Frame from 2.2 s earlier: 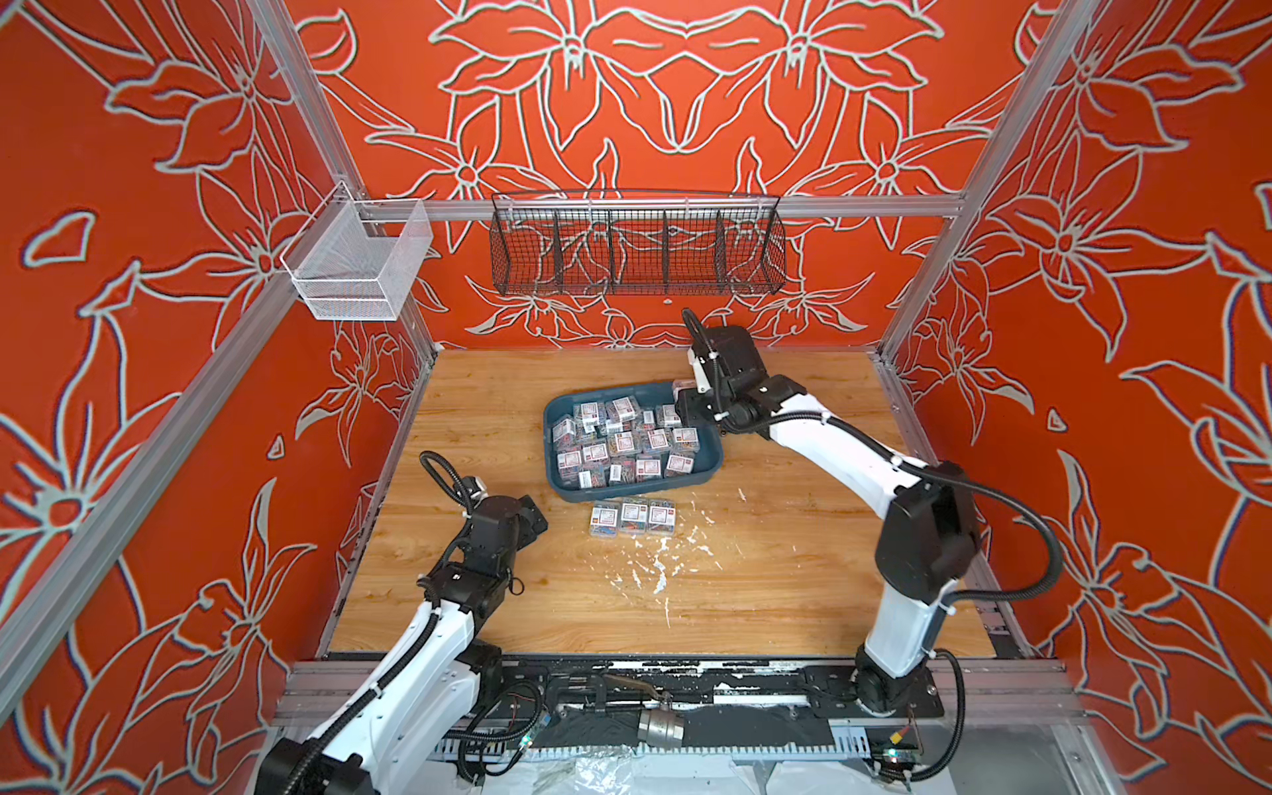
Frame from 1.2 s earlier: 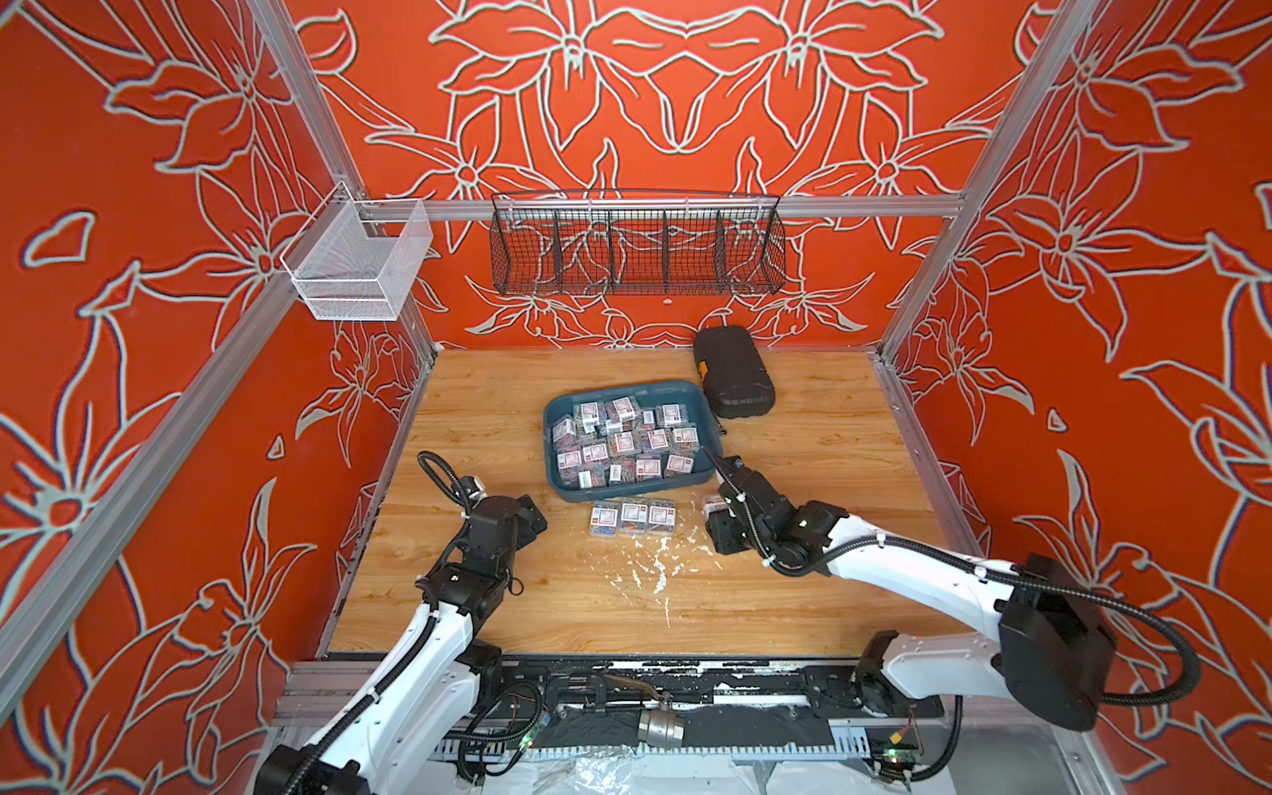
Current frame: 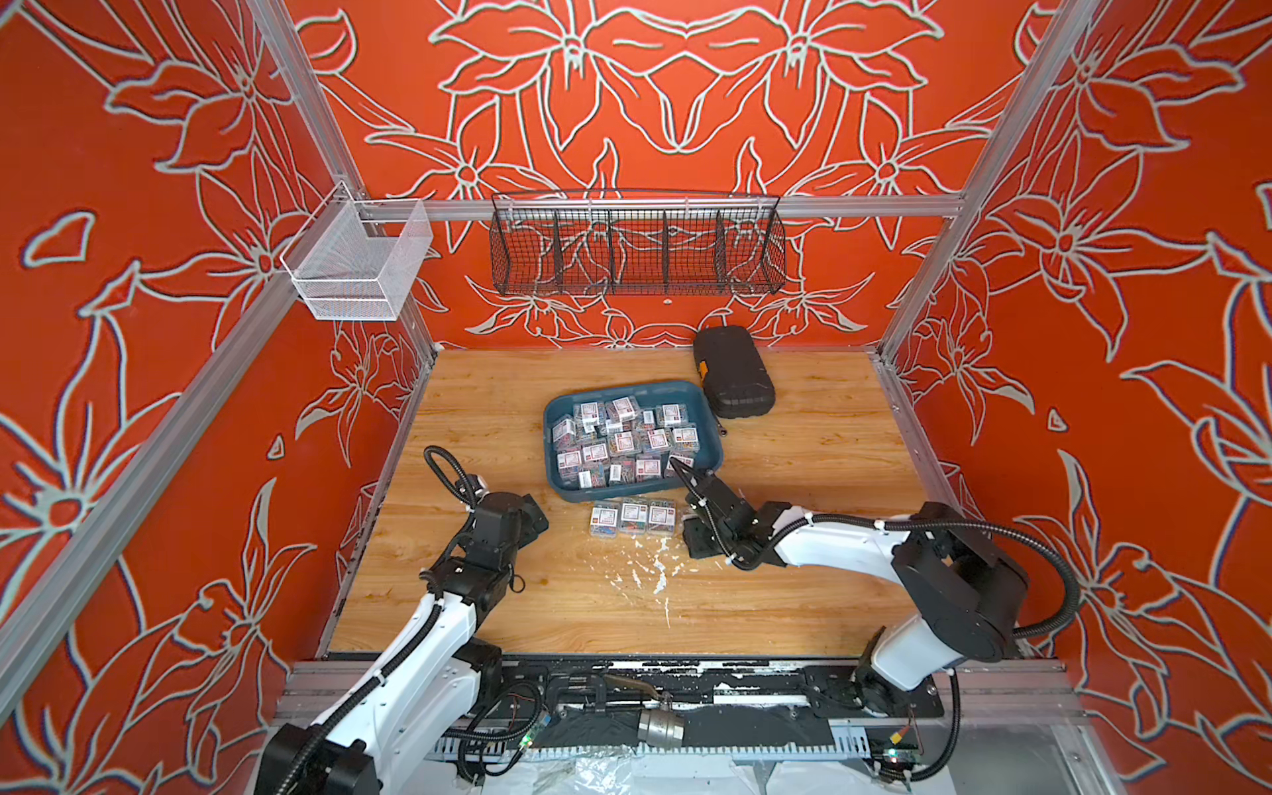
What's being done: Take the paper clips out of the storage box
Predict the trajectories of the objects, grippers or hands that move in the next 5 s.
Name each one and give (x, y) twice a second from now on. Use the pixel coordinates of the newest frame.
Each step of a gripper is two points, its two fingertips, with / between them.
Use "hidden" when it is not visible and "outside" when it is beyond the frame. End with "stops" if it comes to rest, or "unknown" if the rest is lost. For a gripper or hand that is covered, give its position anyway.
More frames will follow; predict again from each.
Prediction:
left gripper: (547, 525)/(533, 501) (547, 525)/(533, 501) (547, 525)/(533, 501) (548, 525)/(533, 500) (548, 525)/(533, 499) (553, 511)/(537, 484) (572, 473)/(558, 448) (597, 441)/(585, 420) stops
right gripper: (688, 537)/(702, 519) (688, 539)/(692, 515) (710, 529)/(704, 501) (701, 528)/(695, 504) (691, 527)/(687, 508) (701, 520)/(696, 499) (741, 511)/(738, 485) (782, 505)/(783, 475) (789, 503)/(791, 469) stops

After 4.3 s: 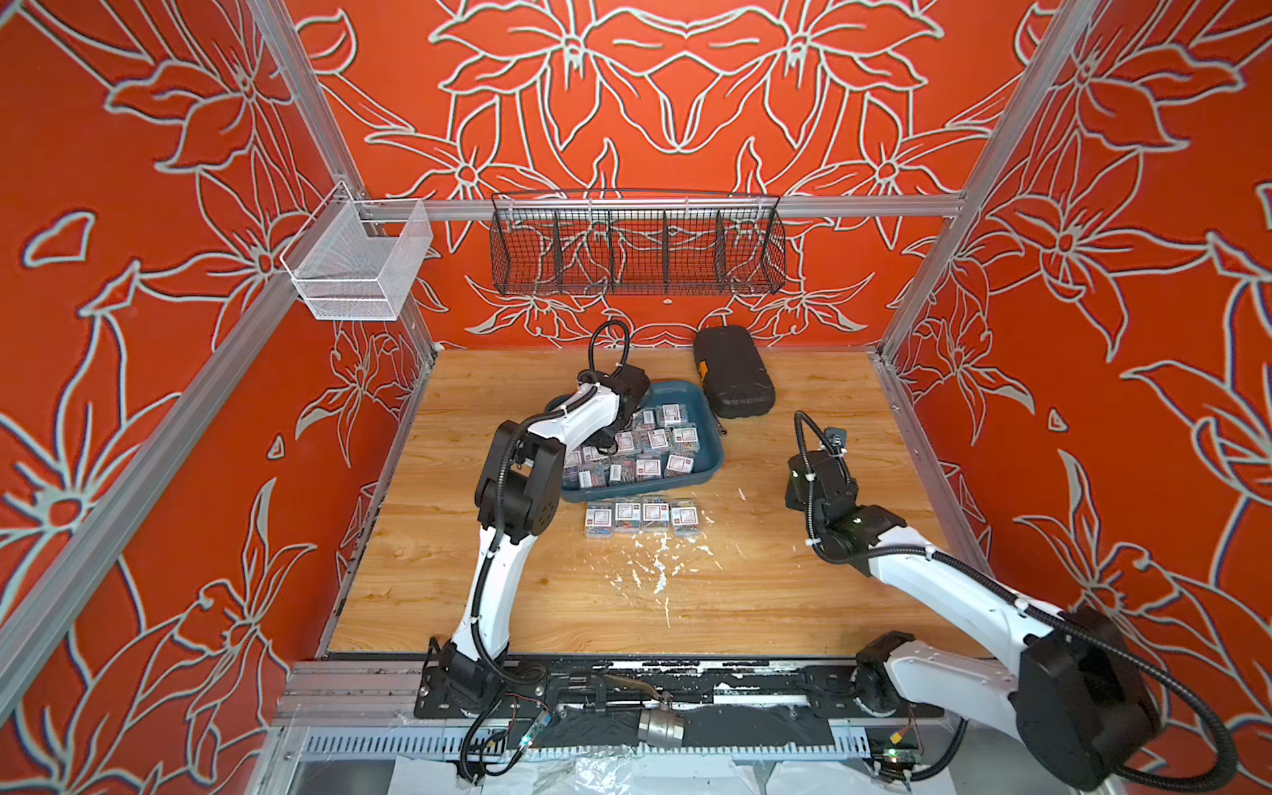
left gripper: (604, 445)/(588, 427) (601, 444)/(586, 427) (598, 443)/(584, 427) (592, 435)/(572, 419) (577, 502)/(555, 491) (578, 529)/(554, 519) (579, 531)/(556, 522) (580, 533)/(556, 525) (576, 533)/(555, 516) (569, 537)/(554, 510) (564, 531)/(553, 505)
right gripper: (789, 503)/(791, 469) (789, 503)/(791, 469) (789, 503)/(791, 469) (791, 503)/(797, 469) (800, 496)/(811, 459) stops

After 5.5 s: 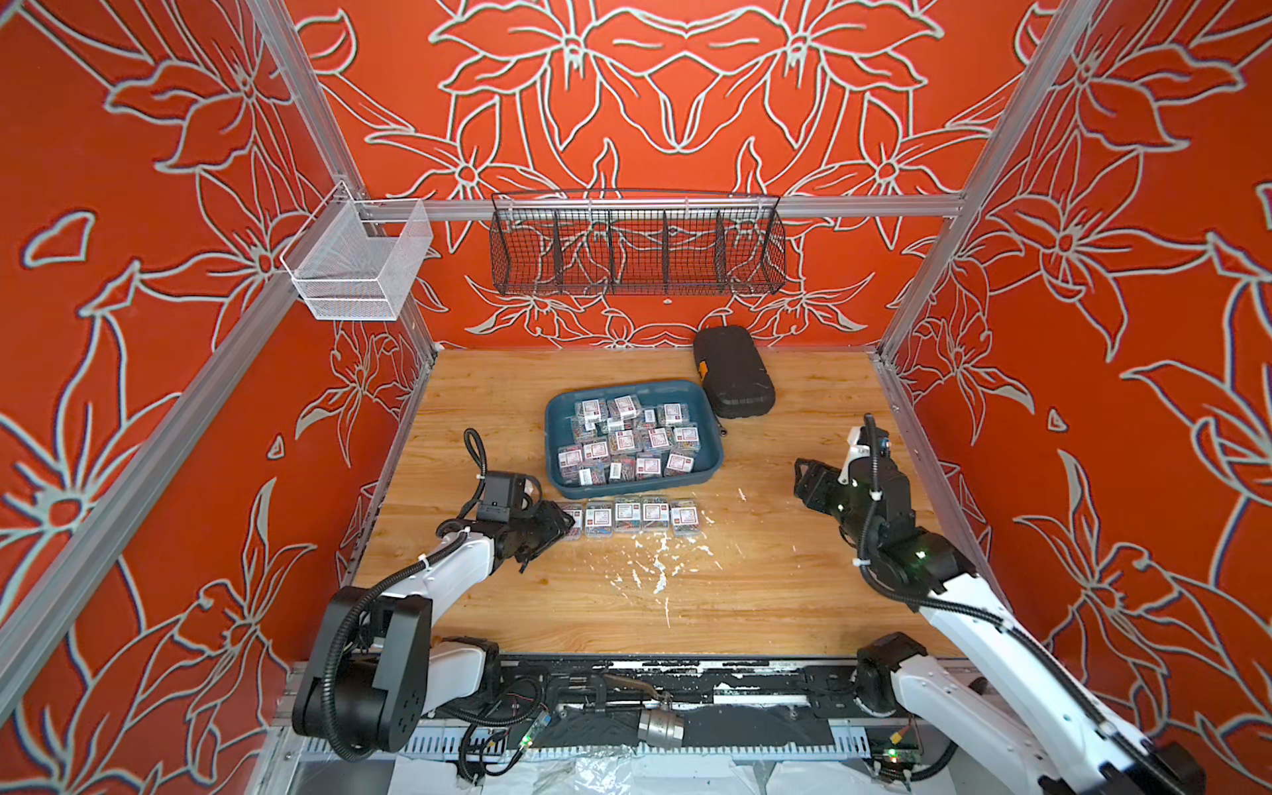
left gripper: (570, 527)/(560, 509) (580, 527)/(566, 509) (584, 525)/(570, 507) (587, 522)/(573, 505) (588, 518)/(574, 500) (588, 507)/(576, 487) (596, 481)/(585, 458) (604, 459)/(593, 435) (618, 440)/(605, 416) (636, 412)/(616, 404) (647, 405)/(623, 409)
right gripper: (799, 495)/(799, 463) (747, 511)/(739, 483) (716, 497)/(709, 469) (683, 471)/(677, 443) (654, 450)/(648, 423) (632, 439)/(626, 415) (623, 438)/(618, 414) (620, 436)/(614, 412) (629, 429)/(624, 407) (657, 423)/(654, 401) (693, 435)/(691, 413)

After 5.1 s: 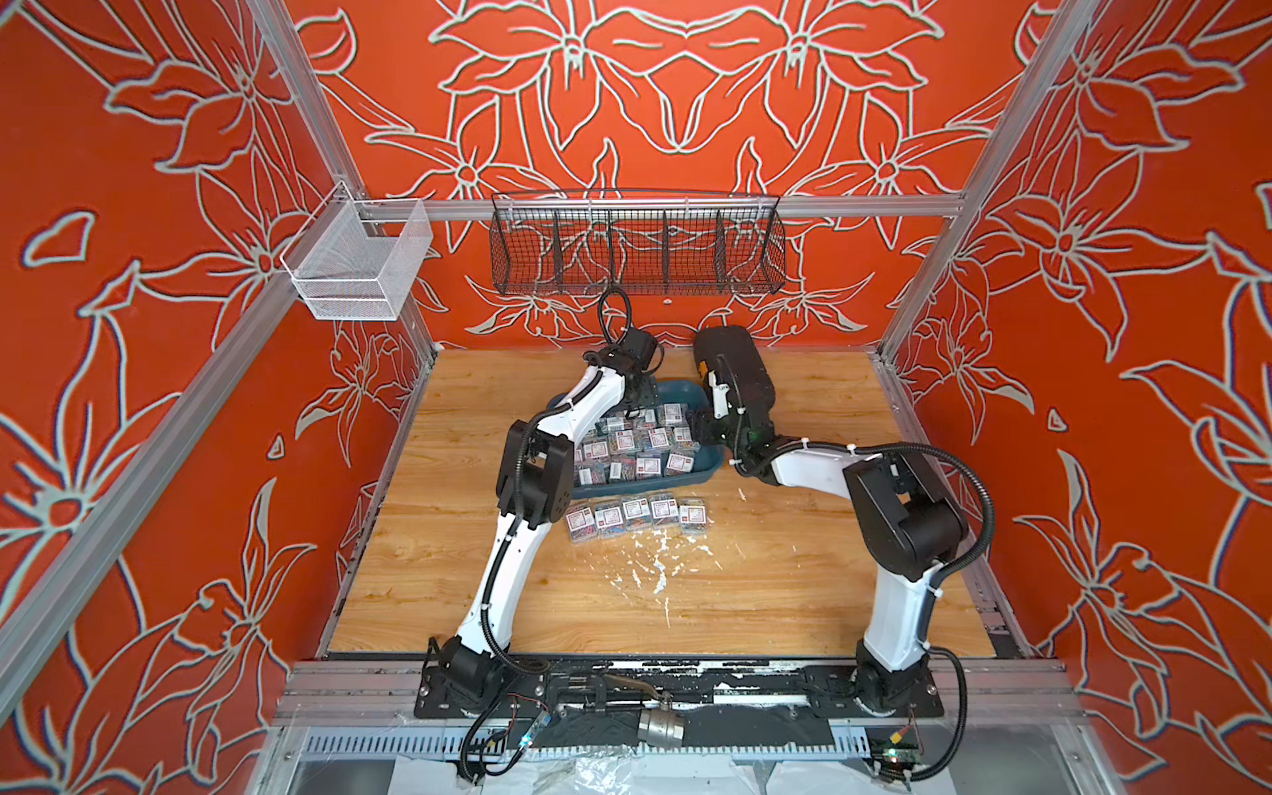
left gripper: (648, 407)/(624, 411) (646, 407)/(624, 411) (648, 407)/(626, 411) (672, 415)/(650, 417) (716, 448)/(698, 458) (761, 481)/(744, 494) (776, 499)/(755, 511) (768, 514)/(745, 524) (759, 520)/(734, 532) (757, 519)/(729, 533) (713, 501)/(694, 521)
right gripper: (700, 439)/(698, 417) (700, 439)/(698, 417) (700, 439)/(698, 417) (744, 436)/(744, 412) (792, 465)/(799, 431) (823, 489)/(833, 449) (831, 495)/(841, 456) (833, 497)/(843, 459) (832, 497)/(841, 459) (809, 497)/(821, 469) (757, 517)/(763, 495)

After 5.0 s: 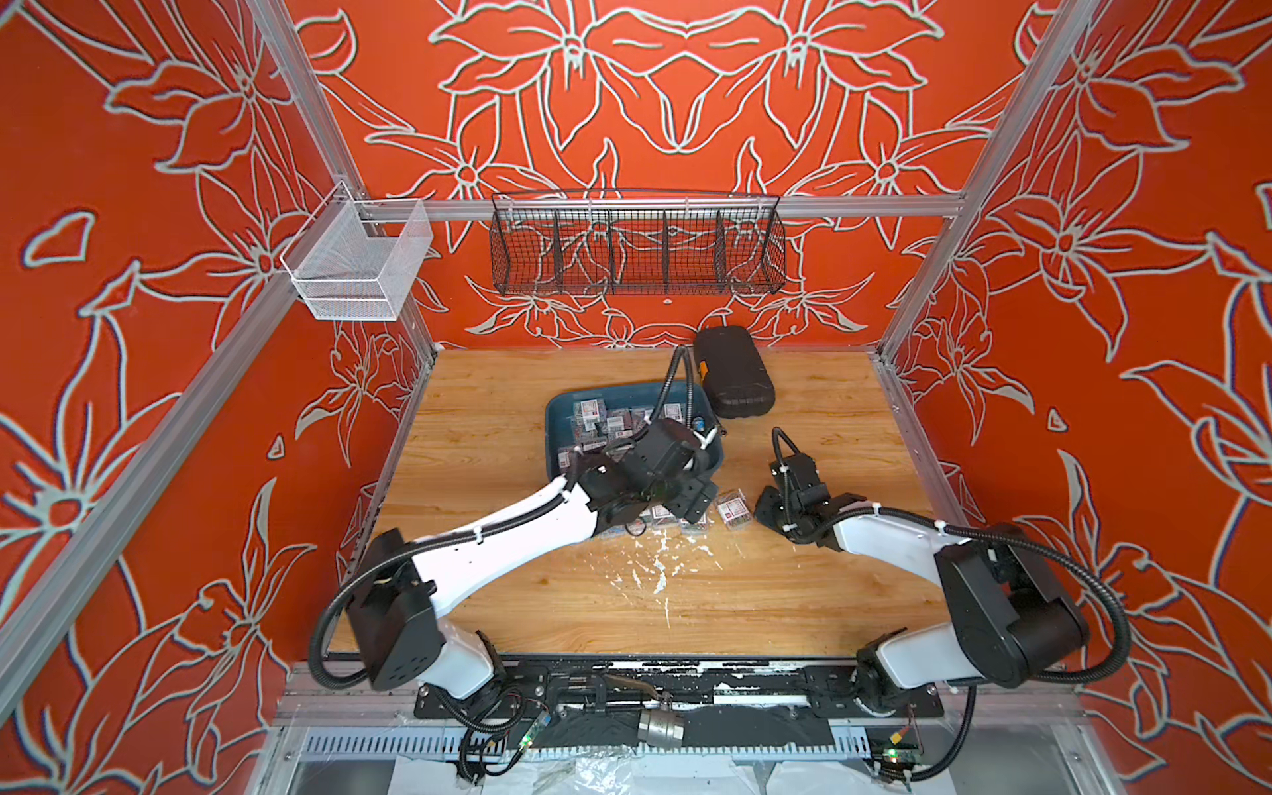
left gripper: (713, 501)/(694, 521) (594, 509)/(572, 523) (586, 481)/(568, 494) (606, 437)/(585, 442) (612, 418)/(591, 420) (609, 417)/(589, 419) (589, 431)/(569, 430) (544, 487)/(522, 479) (528, 561)/(503, 549) (536, 573)/(508, 559) (545, 563)/(520, 549)
right gripper: (757, 517)/(763, 495) (739, 519)/(741, 497) (742, 512)/(744, 486) (774, 496)/(771, 462) (785, 482)/(776, 447) stops

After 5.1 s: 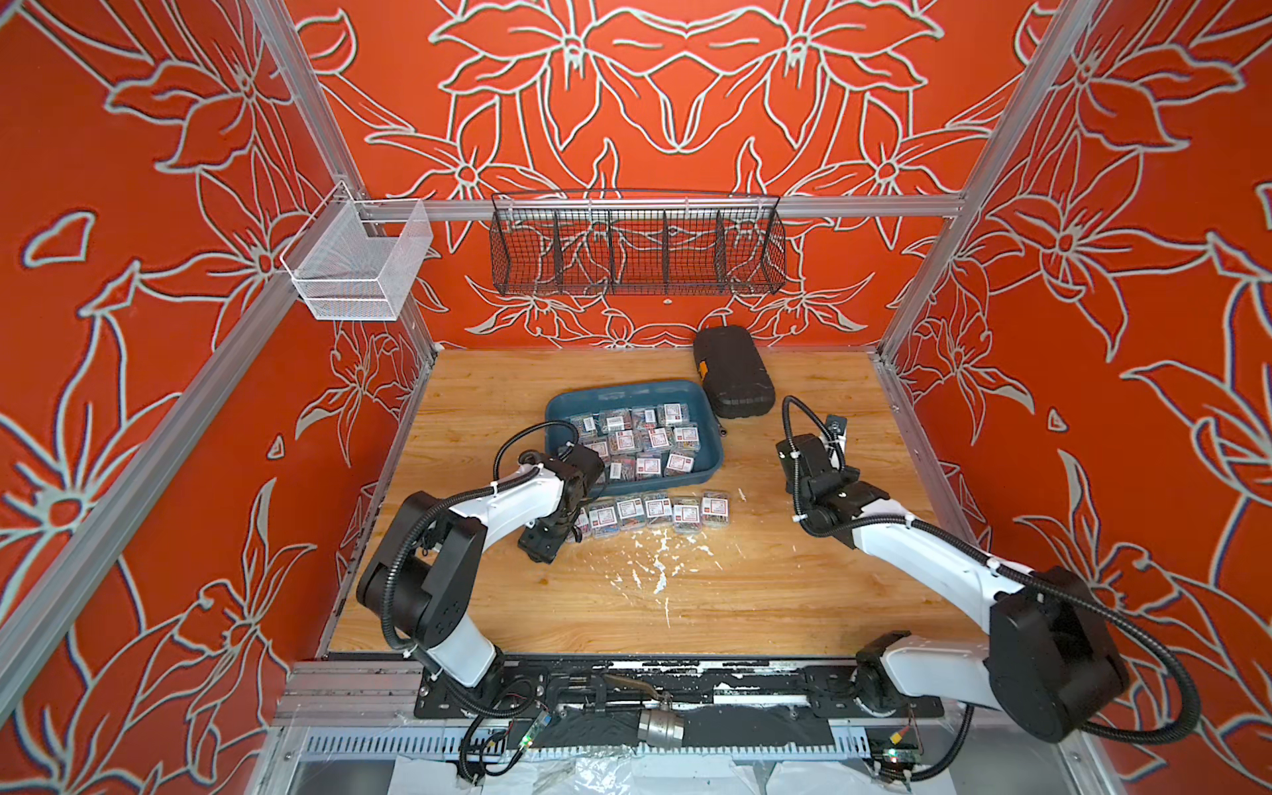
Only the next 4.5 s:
left gripper: (547, 560)/(523, 547) (537, 555)/(513, 537) (543, 550)/(522, 533) (550, 558)/(525, 556) (549, 570)/(515, 588) (561, 548)/(523, 574) (564, 545)/(525, 568) (552, 534)/(518, 556) (544, 525)/(515, 542) (543, 521)/(516, 535)

